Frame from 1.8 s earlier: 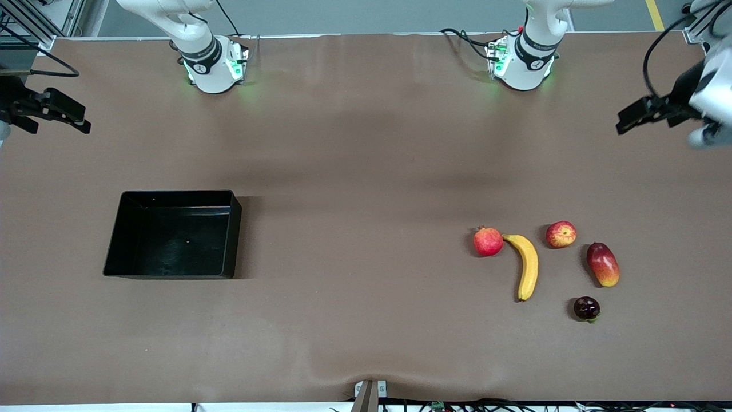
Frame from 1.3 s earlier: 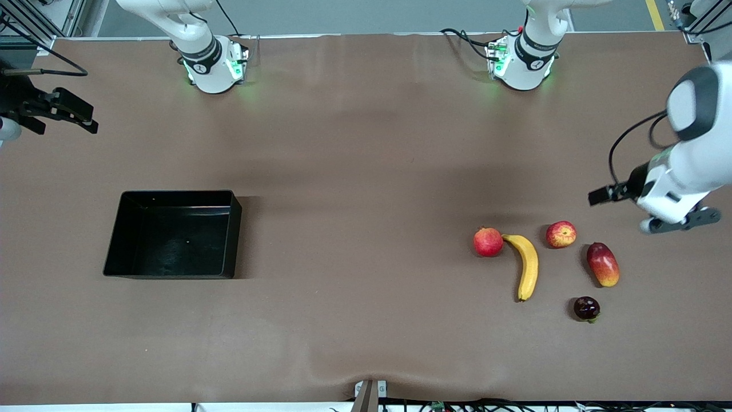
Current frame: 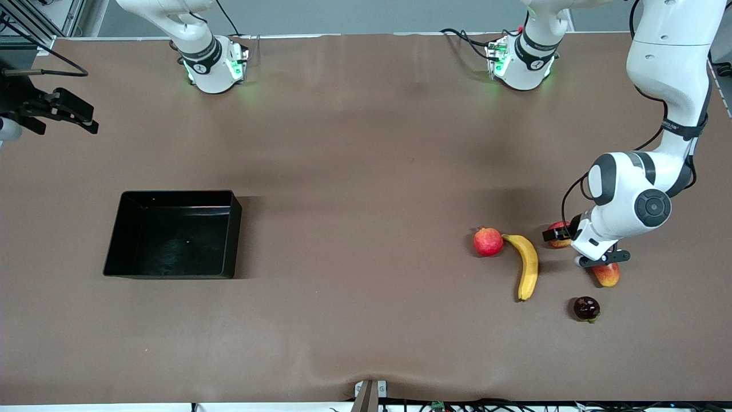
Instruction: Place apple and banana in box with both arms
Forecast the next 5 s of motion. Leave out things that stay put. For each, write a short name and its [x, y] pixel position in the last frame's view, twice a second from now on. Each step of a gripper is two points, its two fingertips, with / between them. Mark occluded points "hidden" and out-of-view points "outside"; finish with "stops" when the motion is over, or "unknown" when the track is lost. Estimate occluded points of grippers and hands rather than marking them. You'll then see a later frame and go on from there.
black box: [174, 235] [174, 235] [174, 235] [174, 235] [174, 235] [174, 235] [174, 235] [191, 231] [213, 226] [238, 221] [307, 209]
red-yellow apple: [560, 235] [563, 233] [566, 231] [564, 228] [557, 227] [551, 228] [548, 229] [543, 223] [537, 215] [530, 208] [506, 205]
robot's left gripper: [547, 238]/[577, 234] [551, 239]/[573, 236] [559, 237]/[583, 235] [553, 229]/[578, 228] [547, 228]/[572, 227] [538, 229]/[564, 227] [537, 230]/[563, 229] [535, 228]/[562, 228] [534, 226]/[561, 225] [520, 207]/[549, 208] [510, 196]/[539, 196]
robot's right gripper: [46, 130]/[95, 129] [47, 130]/[95, 129] [48, 132]/[97, 131] [66, 171]/[107, 173] [90, 192]/[125, 195] [94, 212]/[128, 211] [103, 226]/[133, 221] [120, 225]/[127, 223] [122, 224]/[123, 224] [180, 214]/[181, 214] [281, 191]/[283, 191]

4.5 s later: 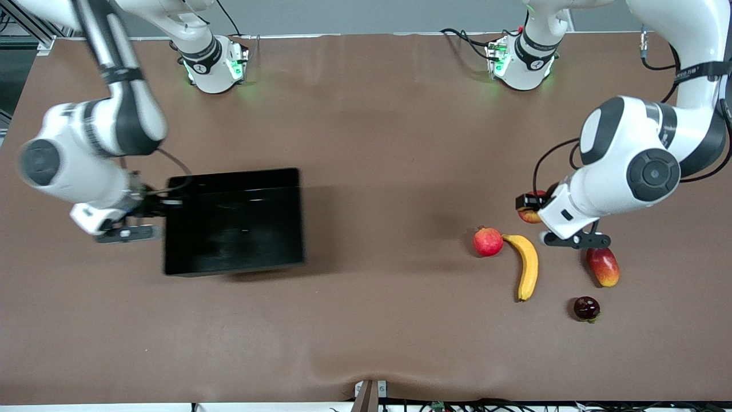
black box: [233, 222] [303, 210] [372, 197] [415, 190] [420, 189] stops
red-yellow apple: [532, 208] [508, 206] [483, 203] [465, 200] [456, 197] [449, 195] stops
robot's left gripper: [522, 209]/[550, 210] [511, 196]/[540, 197] [482, 195]/[511, 194] [442, 208]/[468, 203] [437, 205]/[461, 199] [437, 200]/[459, 194] [435, 198]/[456, 192] [432, 202]/[461, 194] [467, 210]/[501, 200] [530, 249]/[562, 244] [519, 264]/[544, 262]
robot's right gripper: [173, 215]/[175, 215] [277, 192]/[278, 192] [332, 174]/[333, 174] [369, 165]/[371, 165] [358, 166]/[381, 170] [286, 179]/[320, 183] [193, 189]/[228, 189] [101, 176]/[137, 176] [71, 147]/[112, 146] [41, 135]/[87, 135] [39, 136]/[83, 137]

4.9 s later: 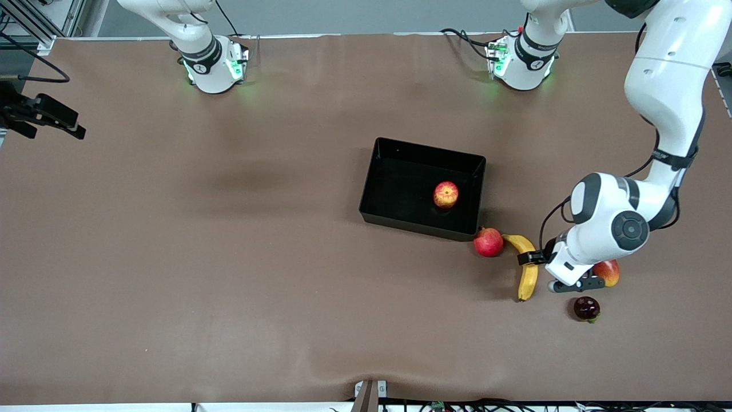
yellow banana: [526, 264] [536, 262] [547, 259] [500, 232] [452, 205] [405, 179] [398, 185] stops
robot's left gripper: [522, 262]/[550, 259] [525, 265]/[537, 264] [543, 256]/[556, 256] [486, 225]/[500, 224] [415, 189]/[428, 188] [401, 172]/[413, 171] [397, 182]/[409, 181] [392, 191]/[416, 188] [448, 210]/[484, 201] [539, 211]/[580, 204] [564, 185]/[609, 179]
robot's right gripper: [37, 134]/[82, 135] [43, 145]/[88, 145] [45, 146]/[90, 146] [43, 146]/[88, 146] [41, 146]/[87, 146] [43, 146]/[89, 146] [43, 146]/[90, 145] [49, 145]/[95, 144] stops

